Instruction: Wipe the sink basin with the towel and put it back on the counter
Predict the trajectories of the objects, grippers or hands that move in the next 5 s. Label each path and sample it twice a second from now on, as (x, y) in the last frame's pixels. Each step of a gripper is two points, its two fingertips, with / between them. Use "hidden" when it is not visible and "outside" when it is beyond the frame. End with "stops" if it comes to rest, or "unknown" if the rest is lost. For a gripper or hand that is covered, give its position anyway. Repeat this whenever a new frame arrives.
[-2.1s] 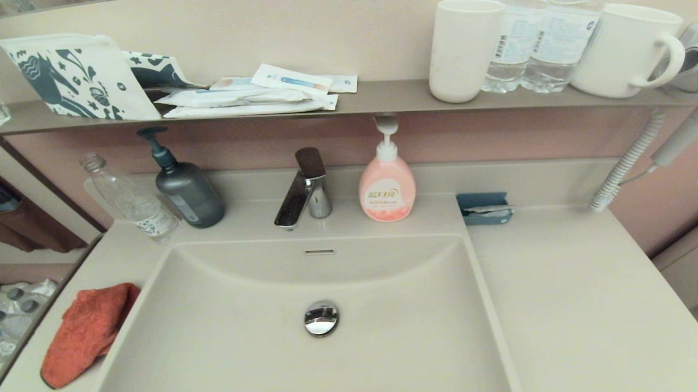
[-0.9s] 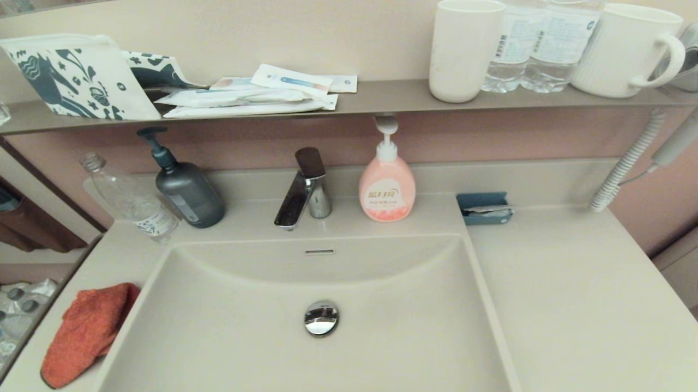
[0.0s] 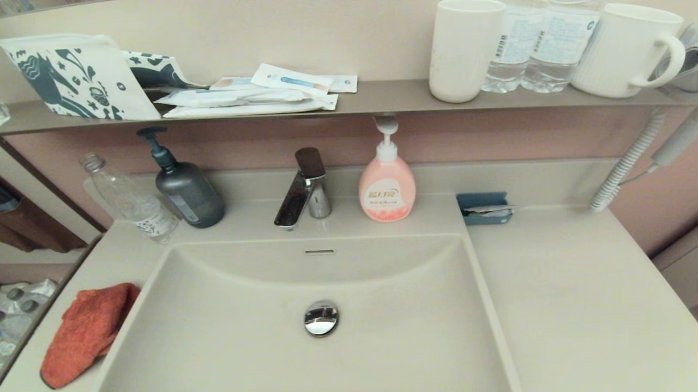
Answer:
robot's right gripper: outside (609, 267)/(609, 267) (455, 259)/(456, 259) (371, 247)/(373, 247) (355, 219)/(356, 219) (343, 199)/(345, 199) (329, 184)/(330, 184) (322, 168)/(323, 168) (317, 156)/(318, 155) (312, 152)/(313, 152) (310, 139)/(312, 139)

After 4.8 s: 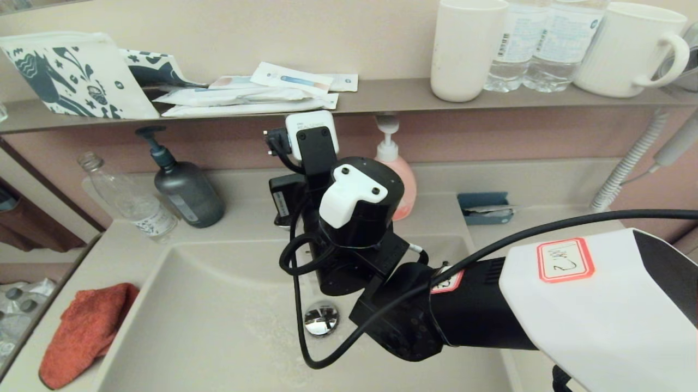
robot's right gripper: (309, 146)/(310, 145) (312, 134)/(313, 134) (314, 122)/(315, 122) (313, 129)/(314, 129) (313, 141)/(314, 141) (318, 160)/(319, 159) (332, 178)/(333, 178) (445, 215)/(446, 215) (693, 214)/(695, 214) outside outside

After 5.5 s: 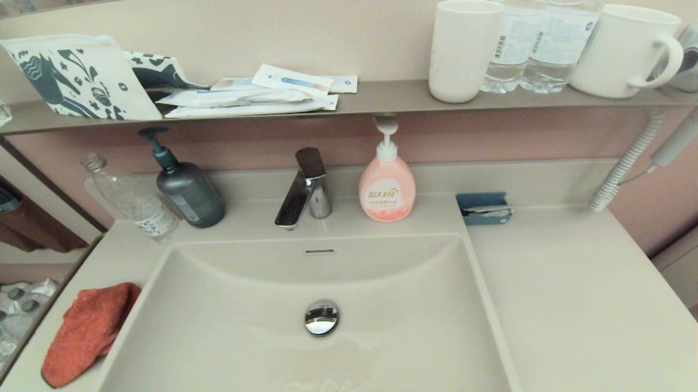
robot's left gripper: outside outside outside outside outside outside outside (106, 355)/(108, 355) (145, 340)/(146, 340) (95, 324)/(112, 323) (46, 327)/(100, 322)

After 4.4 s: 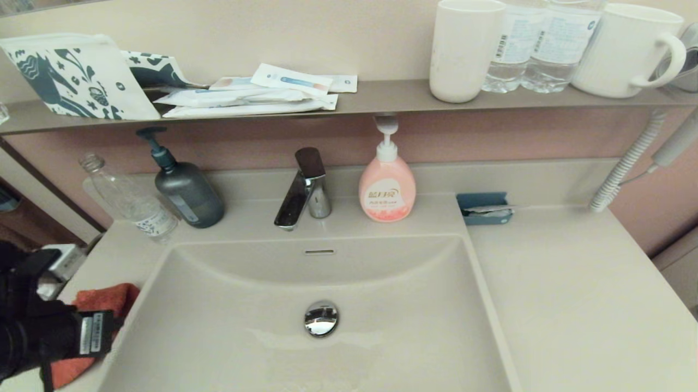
orange-red towel: (87, 331) (87, 331) (87, 331) (87, 331) (87, 331) (87, 331) (87, 330) (78, 330) (64, 330) (57, 334) (85, 351)
robot's left gripper: (114, 323)/(120, 323) (52, 326)/(102, 322) (49, 327)/(104, 328) (56, 321)/(107, 331) (44, 316)/(94, 327) (64, 318)/(108, 327) (83, 317)/(97, 320) (78, 314)/(80, 314) (45, 307)/(48, 308) (18, 328)/(21, 328) (45, 349)/(47, 350)

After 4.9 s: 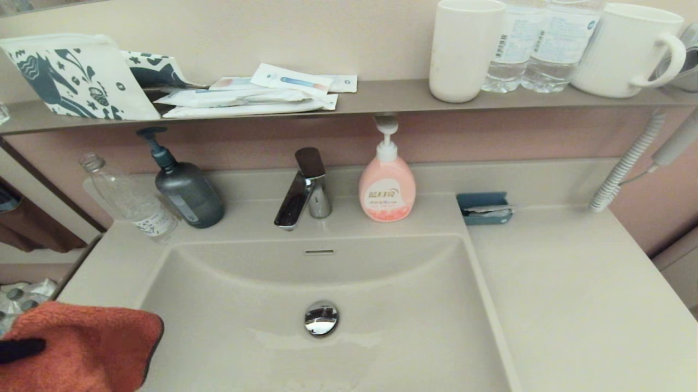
orange-red towel: (79, 352) (126, 345) (217, 340) (273, 347) (316, 358) (360, 377) hidden hidden hidden hidden hidden
robot's left gripper: (37, 350)/(40, 350) (102, 332)/(104, 332) (209, 315)/(212, 315) (274, 316)/(276, 316) (315, 344)/(318, 344) (367, 355)/(370, 355) (393, 379)/(396, 380) (402, 380)/(405, 381) (383, 390)/(386, 391) outside (340, 387)/(343, 387)

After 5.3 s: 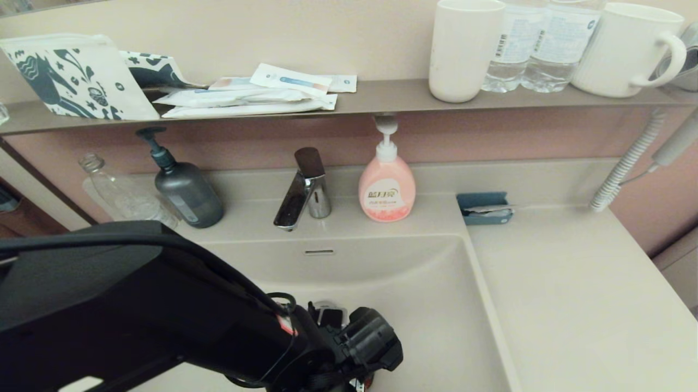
orange-red towel: (338, 390) (322, 386) (305, 381) (288, 374) (272, 367) (258, 364) (257, 363) (249, 353) (269, 330) (309, 341) (349, 352)
robot's left gripper: (330, 386)/(332, 387) (309, 385)/(312, 385) (296, 386)/(298, 386) (275, 378)/(278, 378) (258, 372)/(261, 372) (242, 376)/(245, 376) (238, 360)/(240, 360) (240, 329)/(243, 329) (268, 306)/(271, 305) (318, 307)/(321, 306) (355, 325)/(358, 324)

